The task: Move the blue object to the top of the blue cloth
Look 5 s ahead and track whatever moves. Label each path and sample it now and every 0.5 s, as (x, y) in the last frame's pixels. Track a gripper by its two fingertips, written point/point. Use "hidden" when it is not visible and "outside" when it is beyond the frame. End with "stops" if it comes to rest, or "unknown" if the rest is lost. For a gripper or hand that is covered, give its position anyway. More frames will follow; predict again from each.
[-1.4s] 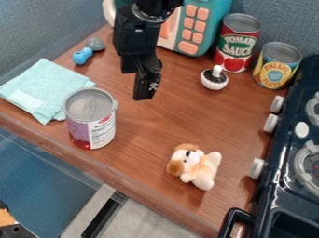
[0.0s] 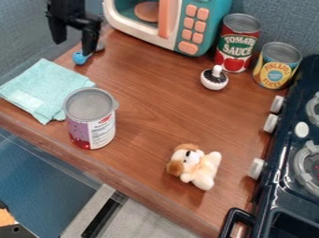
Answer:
blue-handled toy scoop: (88, 51) (89, 51) (89, 51) (89, 52) (85, 38) (71, 62) (62, 77) (52, 87) (52, 92) stops
black robot gripper: (59, 43)/(88, 54) (65, 47)/(89, 57) (71, 52)/(89, 59) (77, 57)/(90, 62) (74, 44)/(88, 50) (57, 69)/(72, 75) (48, 83)/(62, 89) (37, 91)/(53, 98) (34, 84)/(54, 95) (28, 60)/(55, 78) (27, 55)/(55, 75)

